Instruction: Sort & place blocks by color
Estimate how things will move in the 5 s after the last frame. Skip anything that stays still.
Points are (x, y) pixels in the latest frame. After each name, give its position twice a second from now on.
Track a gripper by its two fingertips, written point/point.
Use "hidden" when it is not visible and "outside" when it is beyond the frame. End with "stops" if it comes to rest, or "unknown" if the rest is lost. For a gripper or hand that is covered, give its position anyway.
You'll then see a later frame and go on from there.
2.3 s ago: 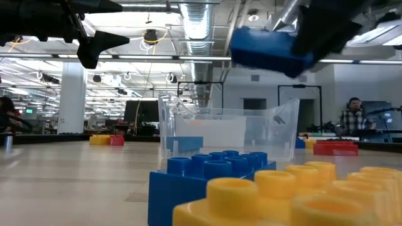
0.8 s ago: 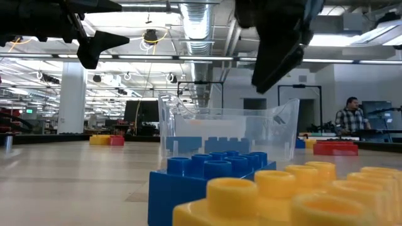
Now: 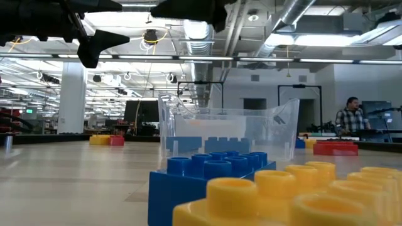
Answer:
robot's left gripper: (129, 37)/(122, 9) (129, 37)/(122, 14) (133, 42)/(130, 24) (135, 24)/(133, 12) (127, 25)/(127, 24) outside (127, 1)/(127, 1) (132, 9)/(132, 9) (133, 14)/(133, 14) (137, 26)/(137, 26) (139, 28)/(139, 28)
robot's right gripper: outside/(155, 17) (167, 35)/(172, 45) (198, 46)/(199, 55) outside/(208, 8) outside outside outside outside outside stops

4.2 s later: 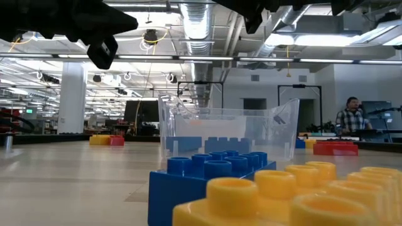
robot's left gripper: (136, 22)/(136, 22) (139, 28)/(139, 28) (139, 28)/(139, 28) (138, 27)/(138, 27) (137, 25)/(137, 25) (150, 10)/outside (123, 39)/(112, 17) (61, 60)/(29, 26) (65, 21)/outside (67, 47)/(34, 22) (54, 66)/outside
robot's right gripper: outside outside outside outside/(212, 1) outside/(212, 1) outside/(213, 2) outside/(213, 2) outside/(213, 2) outside/(213, 3) outside/(215, 11) outside/(215, 11)

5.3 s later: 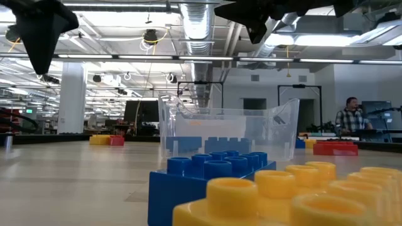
robot's left gripper: (47, 72)/outside (53, 60)/outside (45, 50)/outside (30, 54)/outside (29, 30)/outside outside outside outside outside outside outside
robot's right gripper: outside/(215, 13) outside/(215, 14) outside/(215, 15) (217, 1)/(215, 16) (217, 1)/(215, 16) outside/(215, 16) outside/(216, 16) (221, 1)/(218, 18) outside outside outside

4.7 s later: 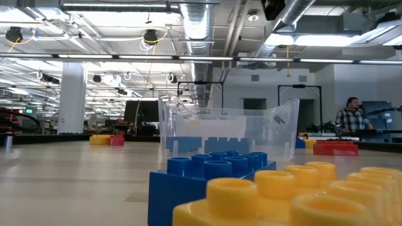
blue toy brick: (227, 146) (227, 146) (227, 146) (227, 146) (227, 146) (231, 146) (236, 147) (240, 147) stops
blue toy brick: hidden hidden (118, 1) (159, 24) (210, 53) (211, 87) (212, 120) (212, 147) stops
robot's left gripper: outside outside (116, 5)/outside (169, 21)/(167, 15) (212, 63)/(211, 58) (209, 83)/(208, 74) (184, 36)/(181, 25) (144, 41)/(143, 34) (143, 39)/(143, 35) (124, 15)/(123, 7) (114, 12)/(109, 1)
robot's right gripper: outside outside outside outside outside outside outside (220, 52)/(224, 58) (207, 77)/(213, 81) (204, 67)/(210, 74) outside/(228, 4)

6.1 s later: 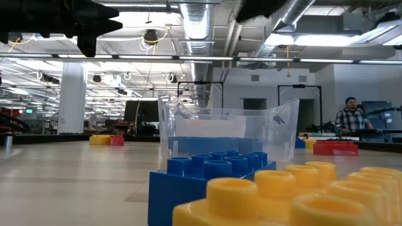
red toy brick: (335, 148) (335, 148) (335, 148) (335, 148) (335, 148) (334, 148) (330, 115) (362, 41) hidden hidden hidden
robot's left gripper: (121, 24)/(118, 15) (121, 24)/(118, 15) (121, 24)/(118, 15) (124, 31)/(121, 23) (125, 30)/(122, 22) (125, 29)/(122, 21) (125, 27)/(122, 18) (125, 27)/(122, 18) (125, 21)/(122, 12) (125, 22)/(122, 14) (125, 26)/(122, 17)
robot's right gripper: (247, 11)/(239, 24) (323, 85)/(317, 85) (335, 122)/(329, 119) (326, 123)/(319, 121) (340, 145)/(330, 141) (340, 153)/(333, 149) (330, 132)/(326, 131) (376, 25)/(364, 43) outside outside outside

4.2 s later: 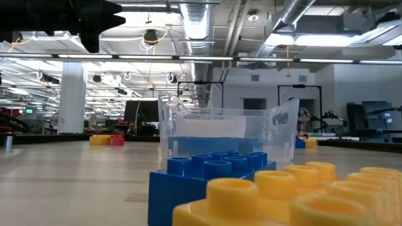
robot's left gripper: (125, 19)/(122, 10) (125, 26)/(123, 17) (125, 26)/(122, 17) (125, 31)/(123, 23) (114, 78)/(117, 73) (106, 92)/(111, 92) (106, 113)/(112, 113) (101, 121)/(111, 124) (106, 124)/(116, 126) (91, 129)/(103, 130) (93, 130)/(105, 133)
robot's right gripper: outside outside (372, 17)/(364, 52) (225, 22)/(231, 33) (212, 40)/(213, 49) (212, 30)/(212, 38) (212, 32)/(213, 40) (212, 32)/(212, 40) (214, 36)/(214, 44) (212, 29)/(213, 37) (211, 28)/(212, 36)

